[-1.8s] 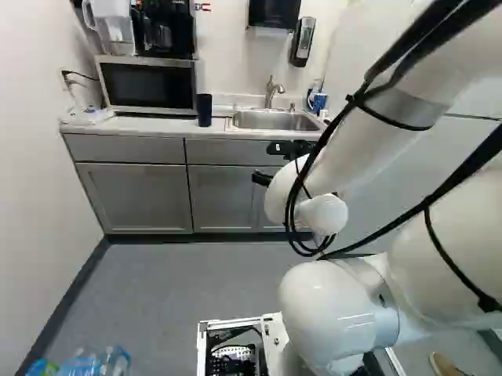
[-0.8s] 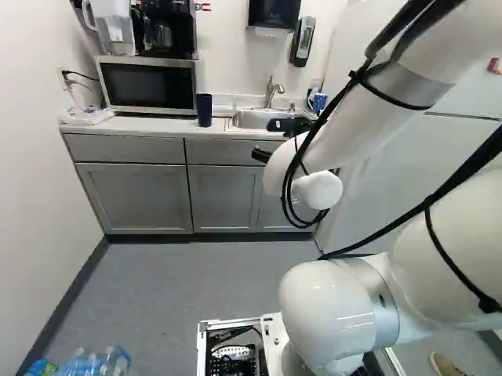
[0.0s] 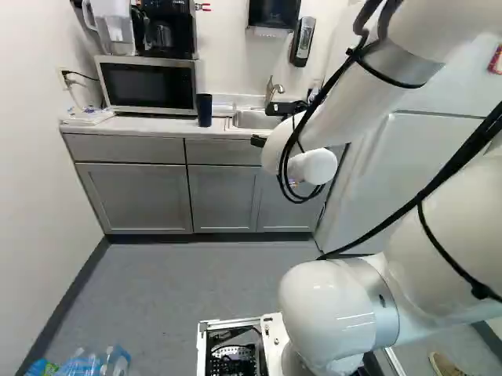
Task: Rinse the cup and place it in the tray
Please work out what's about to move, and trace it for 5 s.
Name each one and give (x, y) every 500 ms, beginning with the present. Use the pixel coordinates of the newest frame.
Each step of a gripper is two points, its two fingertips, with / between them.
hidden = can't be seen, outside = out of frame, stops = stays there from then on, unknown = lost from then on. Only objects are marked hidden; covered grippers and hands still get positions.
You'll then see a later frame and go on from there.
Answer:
black gripper with red fingertips: (255, 137)/(296, 143) (254, 131)/(295, 137) (254, 125)/(295, 132) (253, 120)/(294, 126) (253, 114)/(294, 121) (253, 110)/(293, 117) (253, 105)/(293, 112) (253, 100)/(293, 106) (253, 94)/(293, 100) (253, 87)/(294, 92) (253, 81)/(294, 86)

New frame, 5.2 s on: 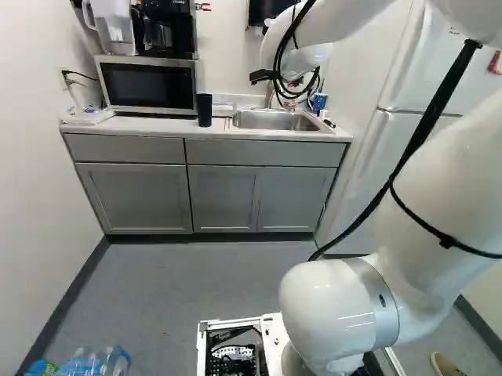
metal faucet handle: (271, 81) (275, 82) (297, 85) (306, 86) (301, 87) (296, 88) (291, 89) (290, 89) (289, 89) (293, 89) (313, 91)

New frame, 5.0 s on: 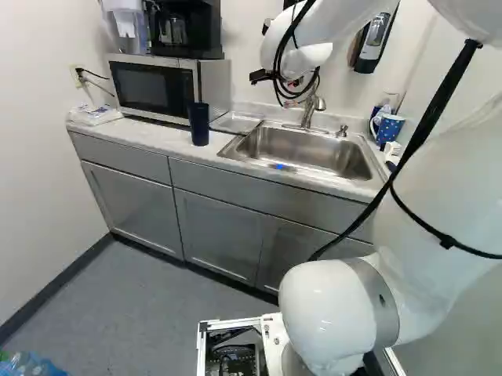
black gripper with red fingertips: (253, 81)/(294, 86) (253, 81)/(294, 86) (253, 81)/(294, 85) (258, 81)/(298, 85) (267, 81)/(304, 85) (275, 85)/(309, 89) (281, 87)/(314, 90) (282, 86)/(315, 90) (282, 83)/(315, 87) (283, 78)/(316, 82) (282, 77)/(315, 81)

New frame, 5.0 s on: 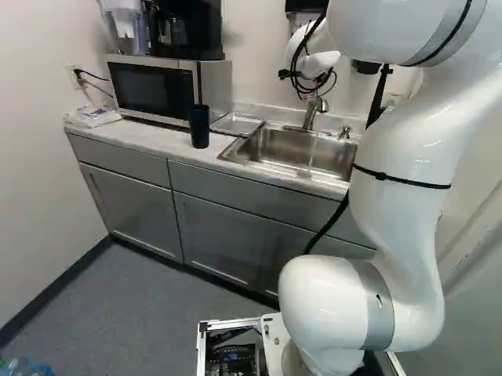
black gripper with red fingertips: (282, 77)/(315, 81) (273, 79)/(308, 83) (264, 90)/(300, 94) (259, 107)/(296, 112) (259, 120)/(295, 128) (269, 125)/(306, 134) (280, 127)/(316, 137) (279, 127)/(316, 137) (270, 126)/(307, 135) (260, 125)/(298, 133) (248, 126)/(285, 132)

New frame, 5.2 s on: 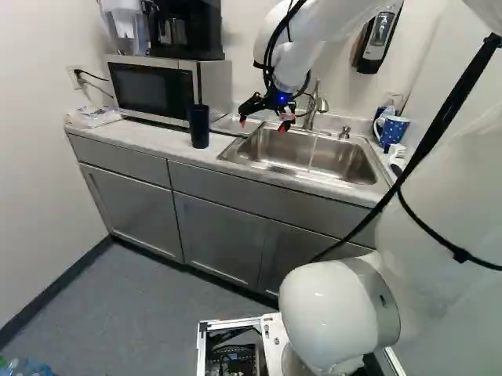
black gripper with red fingertips: (242, 126)/(280, 132) (229, 127)/(266, 131) (215, 128)/(253, 131) (201, 129)/(239, 131) (191, 129)/(229, 130) (188, 127)/(228, 127) (187, 126)/(227, 125) (190, 131)/(227, 125) (189, 131)/(225, 124) (186, 130)/(223, 123) (183, 128)/(220, 121)

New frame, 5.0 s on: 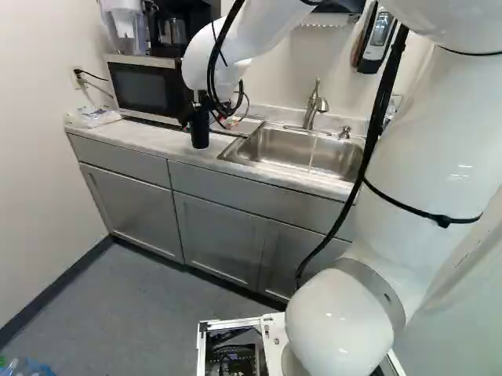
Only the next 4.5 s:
black gripper with red fingertips: (183, 128)/(220, 121) (182, 128)/(219, 121) (180, 126)/(218, 121) (179, 122)/(216, 120) (178, 119)/(216, 118) (178, 119)/(215, 119) (179, 119)/(216, 119) (180, 120)/(218, 121) (180, 123)/(217, 124) (185, 124)/(212, 126)

